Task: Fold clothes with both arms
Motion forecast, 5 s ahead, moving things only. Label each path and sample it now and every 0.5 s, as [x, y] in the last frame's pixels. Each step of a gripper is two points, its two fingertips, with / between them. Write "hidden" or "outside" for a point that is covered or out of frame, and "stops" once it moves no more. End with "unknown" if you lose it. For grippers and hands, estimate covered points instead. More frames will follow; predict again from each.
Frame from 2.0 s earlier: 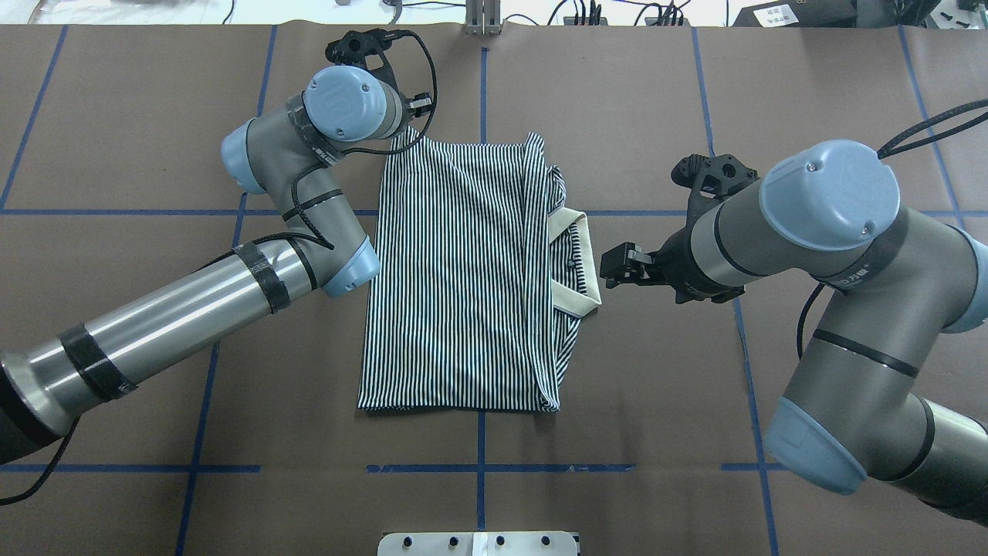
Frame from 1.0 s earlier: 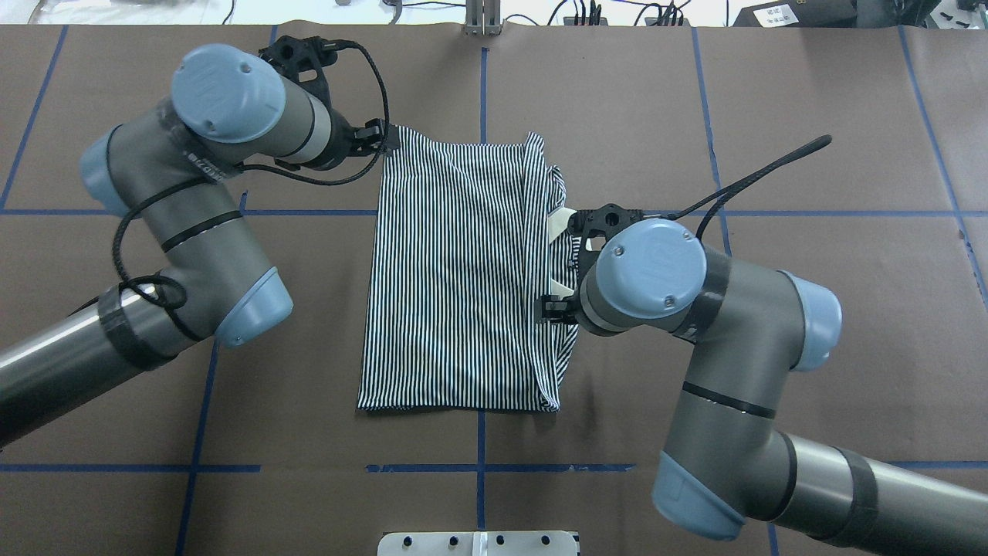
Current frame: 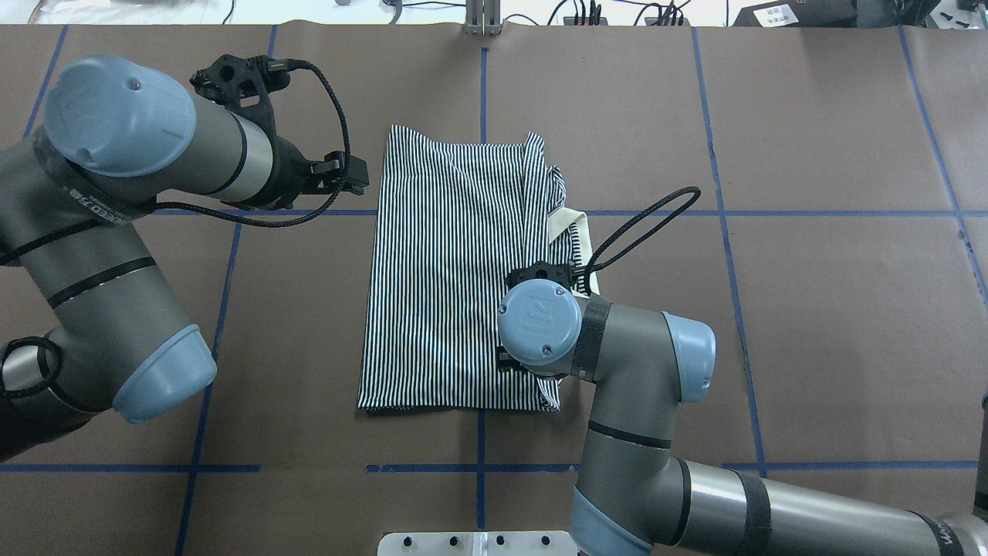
robot's left gripper: [294, 199]/[358, 187] [294, 200]/[359, 188] [298, 204]/[363, 191] [310, 215]/[374, 201] [307, 217]/[371, 203] [304, 217]/[368, 204] [304, 216]/[368, 202] [305, 217]/[369, 204] [307, 219]/[371, 205] [301, 214]/[366, 201] [259, 220]/[327, 212]
robot's right gripper: [526, 365]/[584, 360] [533, 374]/[591, 367] [551, 367]/[608, 358] [612, 356]/[670, 343] [574, 318]/[632, 303] [534, 300]/[589, 285] [540, 311]/[593, 295] [557, 303]/[611, 287] [616, 270]/[672, 253] [554, 204]/[609, 188] [518, 196]/[569, 178]

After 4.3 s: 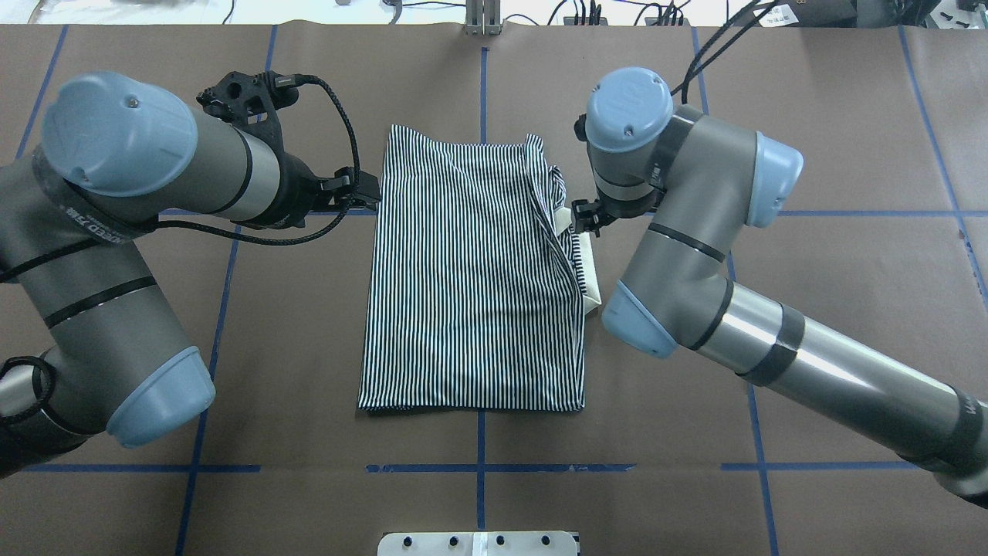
robot's left gripper: [305, 217]/[370, 204] [278, 215]/[345, 206] [250, 223]/[318, 215] [249, 222]/[316, 215] [251, 223]/[319, 215] [254, 220]/[322, 213] [256, 223]/[324, 215] [257, 224]/[325, 215] [258, 216]/[326, 207] stops
robot's right gripper: [595, 231]/[652, 215] [522, 191]/[575, 174] [521, 204]/[571, 185] [534, 216]/[582, 196] [556, 205]/[604, 183] [612, 167]/[662, 144] [580, 142]/[633, 122] [549, 168]/[601, 152] [541, 179]/[590, 162] [546, 174]/[594, 155] [575, 162]/[622, 142]

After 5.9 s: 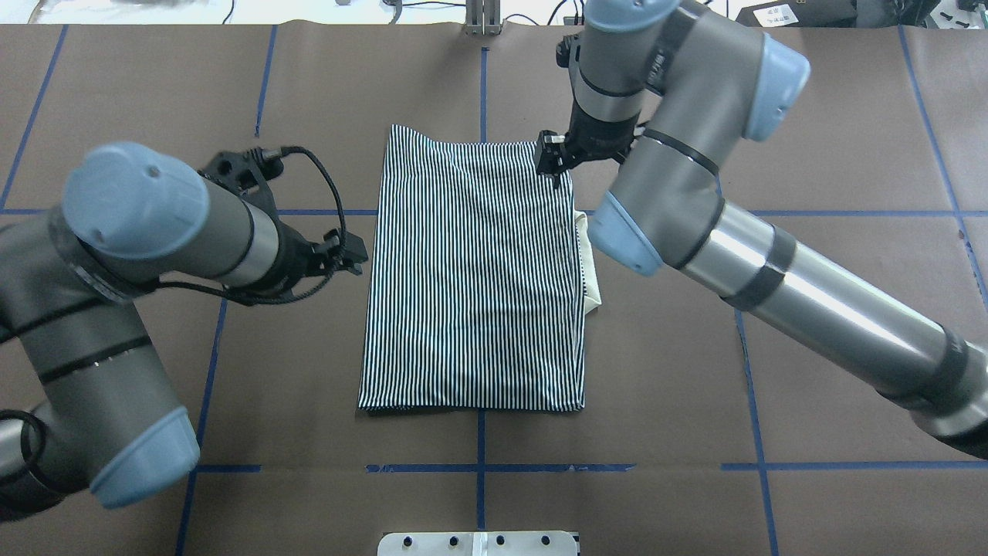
robot's left gripper: [303, 313]/[364, 288] [336, 387]/[391, 354] [343, 395]/[395, 362] [344, 406]/[395, 373] [346, 406]/[392, 375] [350, 404]/[390, 378] [368, 397]/[376, 392] [370, 407]/[371, 407] [370, 407]/[371, 406] [366, 399]/[368, 399] [363, 388]/[365, 388]
robot's right gripper: [566, 201]/[629, 197] [587, 265]/[653, 271] [580, 284]/[647, 290] [579, 285]/[645, 291] [576, 286]/[643, 291] [576, 286]/[642, 291] [576, 287]/[642, 292] [576, 287]/[643, 292] [573, 290]/[639, 296] [547, 324]/[611, 340] [518, 355]/[570, 393]

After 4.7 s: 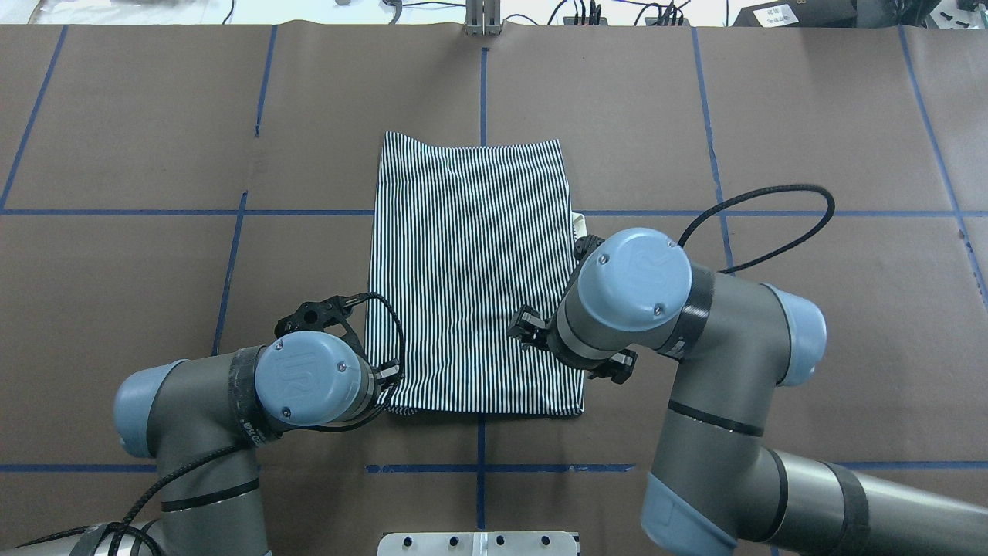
striped shirt: [476, 281] [476, 281] [476, 281] [476, 281] [476, 281] [476, 281] [479, 284] [478, 292] [473, 307] [468, 321] [465, 313]
robot's left gripper: [364, 392]/[366, 392] [364, 388]/[365, 387] [365, 388]/[366, 388] [366, 389]/[368, 388] [366, 389]/[368, 388] [367, 389]/[369, 388] [367, 389]/[368, 388] [369, 390]/[370, 389] [367, 429]/[369, 428] [359, 456]/[361, 455] [358, 416]/[360, 416]
robot's right gripper: [529, 344]/[589, 370] [508, 353]/[552, 397] [503, 358]/[540, 406] [516, 367]/[553, 414] [522, 375]/[559, 422] [527, 385]/[550, 414] [534, 394]/[540, 402] [529, 391]/[531, 394] [523, 400]/[525, 403] [522, 427]/[525, 430] [522, 390]/[525, 393]

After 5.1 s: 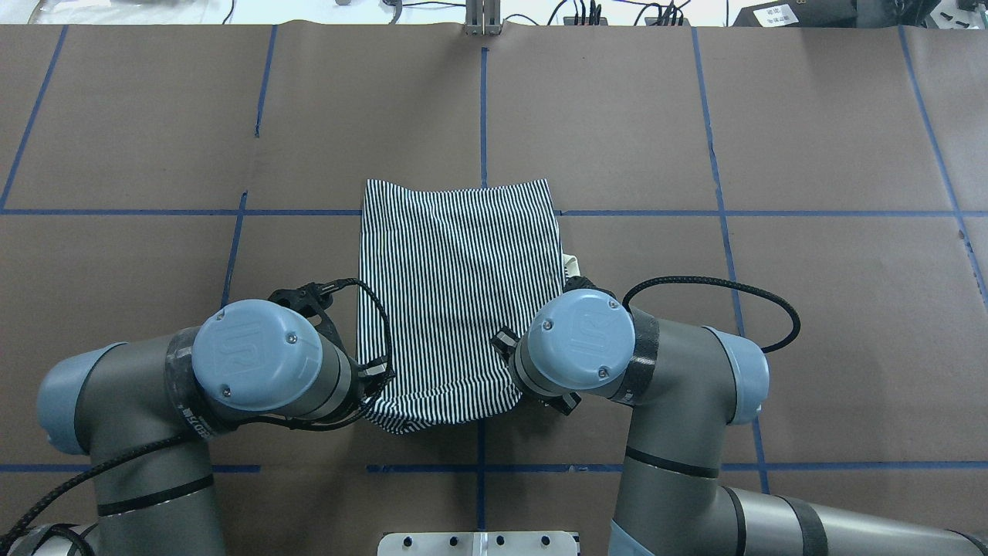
striped shirt: [465, 306] [466, 290] [462, 264] stops
robot's left gripper: [357, 401]/[359, 401] [363, 370]/[364, 369] [360, 247]/[361, 246] [306, 157]/[334, 140] [288, 159]/[338, 132] [256, 153]/[310, 129] stops
robot's right gripper: [522, 378]/[525, 381] [511, 337]/[513, 340] [501, 235]/[506, 240] [506, 144]/[534, 165] [498, 128]/[545, 158] [482, 192]/[537, 201] [495, 221]/[549, 214] [509, 229]/[561, 215] [506, 229]/[558, 215] [504, 243]/[557, 230] [522, 226]/[574, 212]

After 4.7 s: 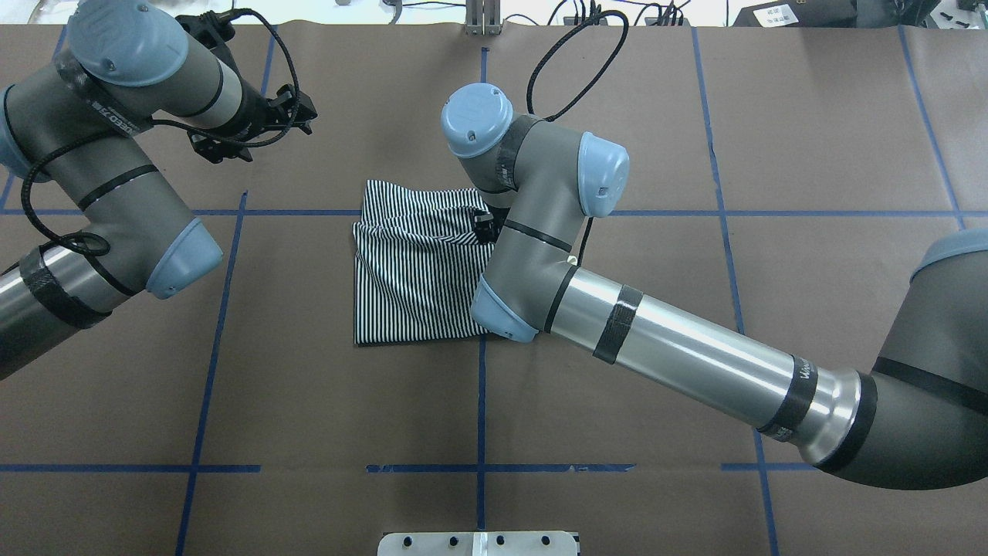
robot's left gripper: [251, 154]/[306, 130] [253, 154]/[307, 129] [257, 148]/[313, 124] [172, 103]/[236, 95] outside/[16, 53] outside outside outside outside stops
robot's right gripper: [509, 244]/[561, 231] [545, 195]/[597, 179] [589, 132]/[644, 116] [727, 66]/[789, 53] [964, 65]/outside outside outside outside outside outside outside

